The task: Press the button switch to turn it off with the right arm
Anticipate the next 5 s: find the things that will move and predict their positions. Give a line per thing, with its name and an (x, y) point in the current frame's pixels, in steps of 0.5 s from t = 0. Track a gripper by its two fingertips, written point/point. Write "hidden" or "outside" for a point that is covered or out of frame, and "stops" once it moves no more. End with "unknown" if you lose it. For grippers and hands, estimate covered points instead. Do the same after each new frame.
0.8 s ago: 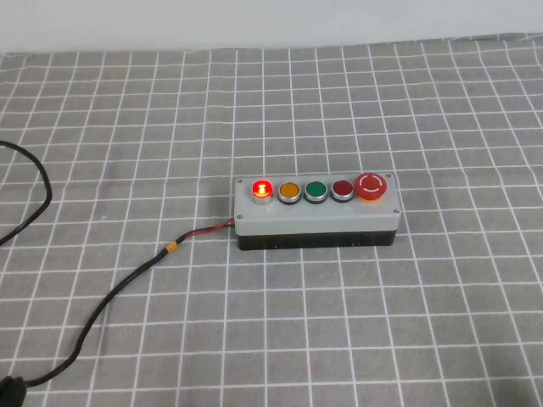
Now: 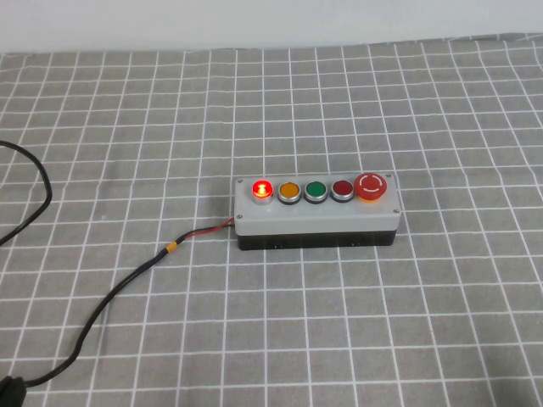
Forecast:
robot's right gripper: outside outside outside (539, 287)/(539, 287) (377, 200)/(377, 200) (264, 175)/(264, 175) (265, 179)/(265, 179) (265, 179)/(265, 179) (267, 186)/(267, 186) (277, 157)/(277, 157) (374, 141)/(374, 141)

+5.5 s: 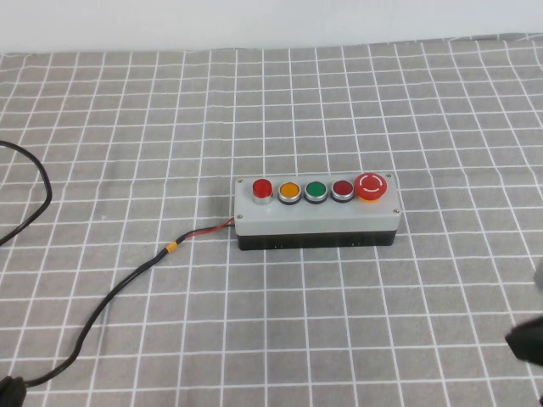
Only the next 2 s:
robot's right gripper: (518, 340)/(518, 340) outside outside outside outside

